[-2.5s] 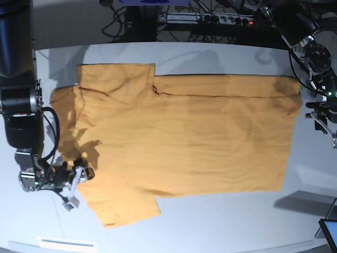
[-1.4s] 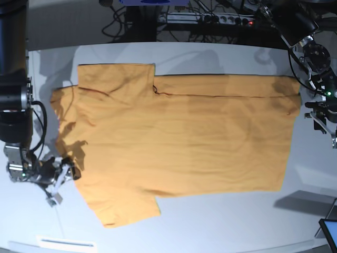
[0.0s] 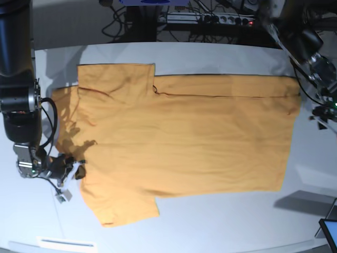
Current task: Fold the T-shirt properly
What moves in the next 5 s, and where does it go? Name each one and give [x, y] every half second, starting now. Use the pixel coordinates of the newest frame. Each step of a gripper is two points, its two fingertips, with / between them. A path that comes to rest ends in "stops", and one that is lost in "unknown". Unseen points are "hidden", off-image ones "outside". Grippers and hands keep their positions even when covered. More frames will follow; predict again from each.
orange T-shirt: [172, 138] [172, 138] [172, 138] [172, 138] [172, 138] [172, 138] [172, 138] [172, 138] [166, 139] [157, 140] [155, 139]
robot's left gripper: outside/[323, 123] [321, 149]/[307, 151] [310, 182]/[298, 187] [299, 168]/[287, 173] [304, 161]/[292, 167] [311, 167]/[298, 172] [298, 154]/[294, 154] [295, 153]/[294, 153] [280, 138]/[280, 137] [278, 126]/[278, 126] [278, 126]/[277, 126]
robot's right gripper: [83, 174]/[82, 174] [84, 173]/[83, 173] [84, 172]/[83, 172] [84, 171]/[83, 172] [83, 171]/[83, 171] [77, 176]/[66, 179] [62, 172]/[61, 172] [79, 175]/[79, 175] [97, 145]/[97, 146] [76, 141]/[76, 141] [75, 136]/[74, 136]

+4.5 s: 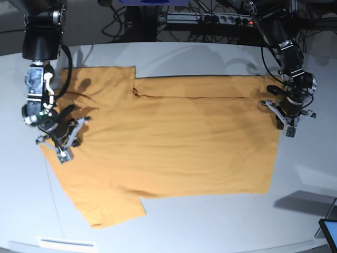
robot's left gripper: [278, 126]/[278, 126] [278, 126]/[277, 126] [275, 137]/[275, 136] [268, 140]/[268, 140] [274, 153]/[270, 152] [289, 154]/[277, 151] [292, 155]/[279, 152] [295, 155]/[282, 152] [295, 154]/[282, 151] [296, 152]/[283, 148] [301, 145]/[289, 141]
robot's right gripper: [76, 141]/[76, 141] [75, 136]/[74, 136] [68, 150]/[68, 150] [73, 145]/[73, 145] [44, 161]/[43, 161] [55, 171]/[49, 173] [59, 176]/[51, 178] [55, 187]/[42, 188] [61, 178]/[49, 179] [66, 179]/[54, 180] [60, 177]/[48, 177]

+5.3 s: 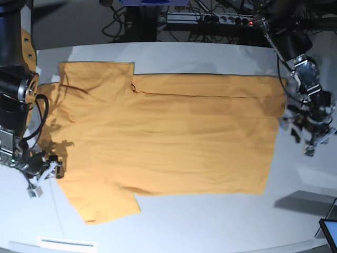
robot's left gripper: [310, 142]/[297, 139] [316, 136]/[303, 133] [315, 136]/[302, 133] [317, 143]/[305, 144] [303, 171]/[282, 175] [275, 173]/[257, 180] [274, 170]/[256, 177] [265, 174]/[246, 180] [260, 175]/[245, 180] [256, 173]/[253, 174] [260, 169]/[260, 170]
robot's right gripper: [62, 177]/[50, 177] [60, 175]/[48, 174] [55, 172]/[55, 172] [56, 172]/[55, 172] [58, 173]/[58, 173] [58, 173]/[58, 173] [58, 173]/[58, 172] [58, 172]/[58, 172] [58, 172]/[58, 172] [60, 172]/[60, 172] [58, 174]/[58, 174]

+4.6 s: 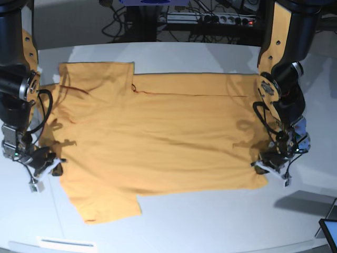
orange T-shirt: [156, 137] [157, 136] [157, 133] [157, 132] [161, 132] stops
robot's left gripper: [258, 171]/[257, 171] [257, 170]/[256, 170] [261, 176]/[260, 176] [269, 167]/[268, 167] [278, 159]/[276, 158] [274, 158]/[273, 158] stops
robot's right gripper: [61, 172]/[60, 172] [57, 177]/[57, 177] [55, 182]/[54, 182] [48, 181]/[47, 181] [44, 174]/[43, 174] [55, 168]/[47, 171] [60, 172]/[52, 174] [61, 176]/[50, 179] [68, 174]/[56, 177] [74, 175]/[54, 180] [75, 176]/[60, 180]

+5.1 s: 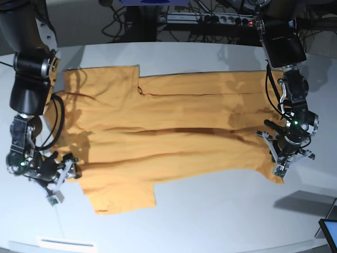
orange T-shirt: [161, 131] [161, 131] [162, 131] [161, 129] [161, 130] [159, 126] [158, 121] [159, 115] [157, 111] [158, 110] [159, 108]
robot's left gripper: [274, 158]/[273, 157] [275, 158]/[274, 157] [275, 158]/[273, 157] [276, 161]/[275, 160] [280, 163]/[279, 162] [279, 152]/[278, 151] [278, 140]/[277, 140] [278, 129]/[277, 128] [277, 114]/[276, 113] stops
robot's right gripper: [79, 175]/[64, 179] [82, 174]/[68, 177] [75, 175]/[74, 175] [63, 180]/[62, 181] [61, 182]/[60, 182] [51, 175]/[50, 176] [45, 163]/[45, 163] [43, 153]/[43, 153] [52, 139]/[52, 139] [52, 133]/[52, 133] [48, 136]/[48, 137]

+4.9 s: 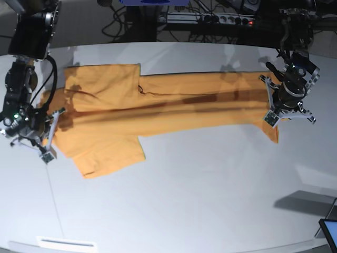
orange T-shirt: [158, 109] [162, 104] [163, 103] [163, 103] [163, 103] [163, 103] [163, 103] [163, 103] [168, 107] [170, 113] [155, 120]
robot's left gripper: [277, 113]/[277, 112] [282, 101]/[281, 100] [283, 96]/[282, 95] [288, 95]/[279, 86] [297, 111]/[287, 103] [269, 117]/[259, 109] [261, 111]/[261, 111] [260, 98]/[260, 98] [268, 85]/[268, 85] [270, 99]/[270, 99] [247, 106]/[247, 106]
robot's right gripper: [49, 134]/[49, 134] [56, 126]/[56, 127] [61, 123]/[60, 123] [59, 119]/[49, 123] [60, 122]/[50, 127] [51, 136]/[41, 141] [71, 132]/[71, 132] [88, 120]/[88, 120] [94, 117]/[94, 117] [93, 120]/[93, 120] [74, 125]/[74, 125]

